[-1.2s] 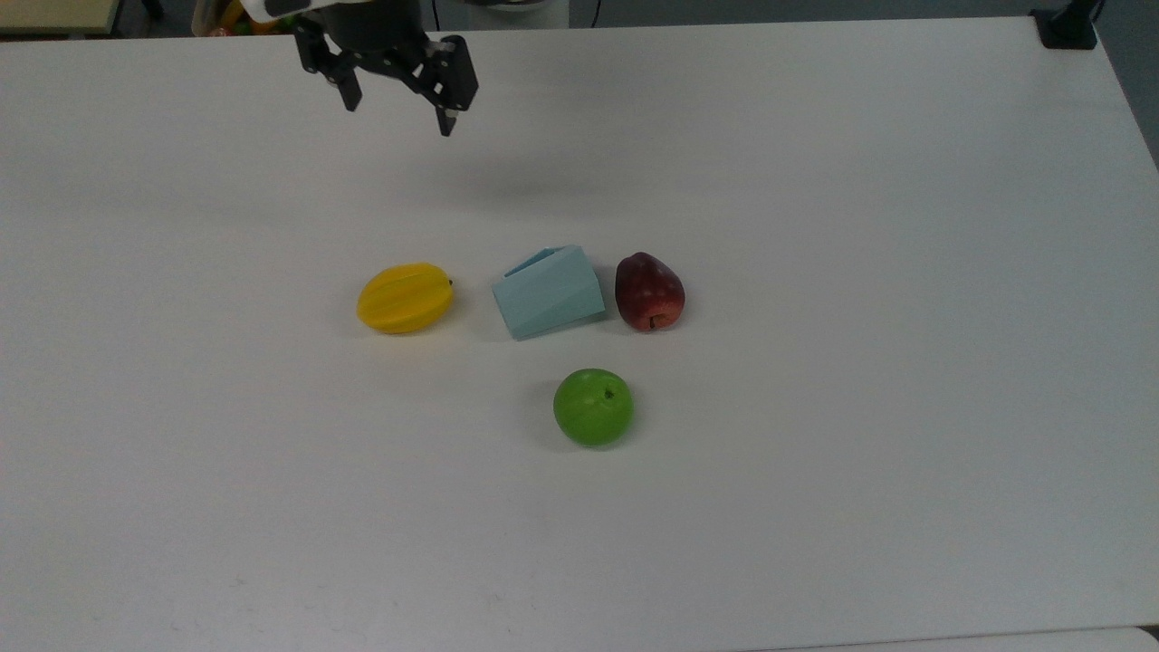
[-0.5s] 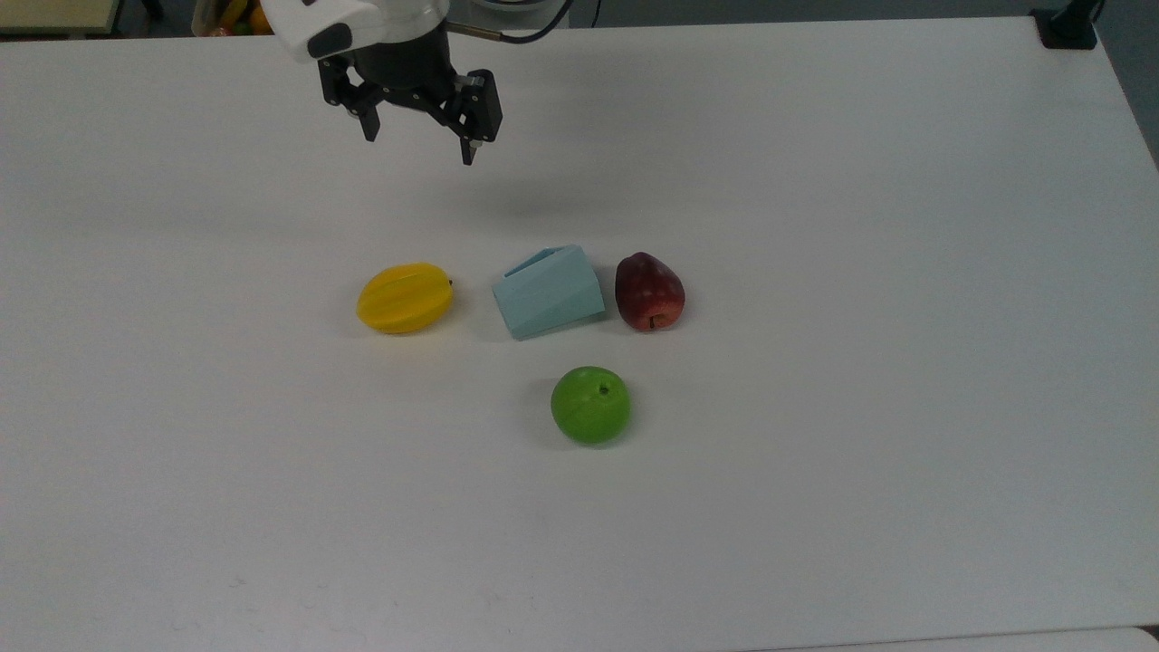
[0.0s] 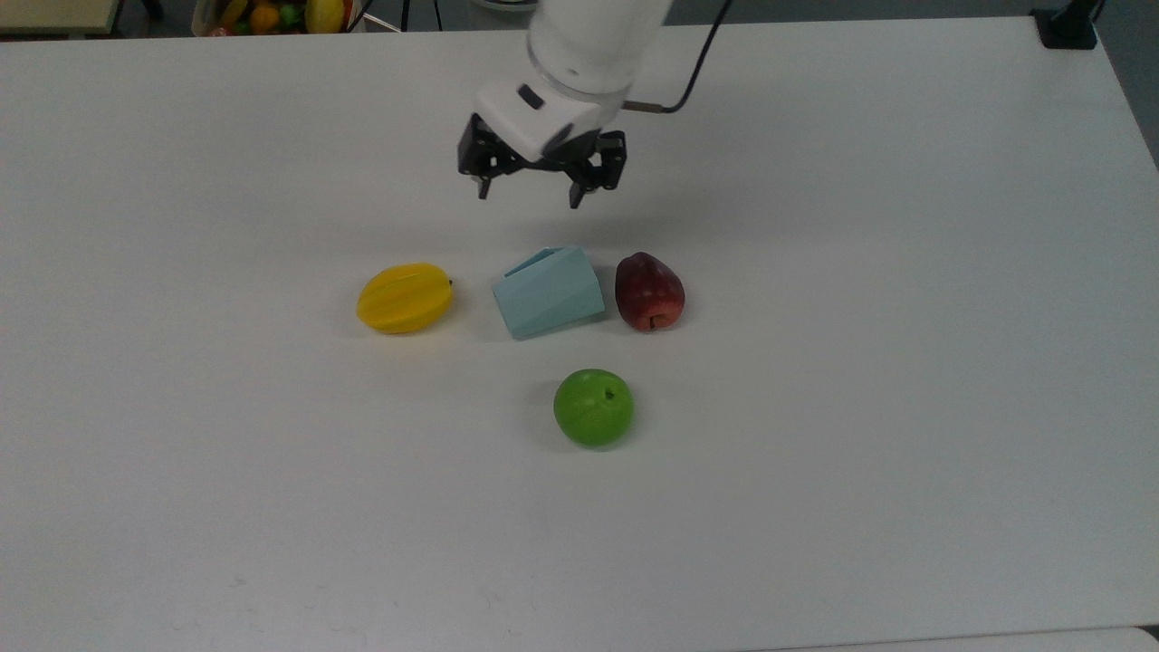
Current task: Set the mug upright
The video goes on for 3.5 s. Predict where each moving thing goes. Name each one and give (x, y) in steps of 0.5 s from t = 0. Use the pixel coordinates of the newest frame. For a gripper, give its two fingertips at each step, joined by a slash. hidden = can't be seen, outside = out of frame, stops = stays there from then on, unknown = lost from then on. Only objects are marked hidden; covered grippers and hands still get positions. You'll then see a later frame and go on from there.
gripper: (482, 191)/(565, 201) (518, 258)/(589, 264) (509, 282)/(559, 285) (529, 286)/(536, 287) (512, 294)/(520, 296) (509, 294)/(528, 298) (480, 284)/(543, 297) (384, 170)/(472, 182)

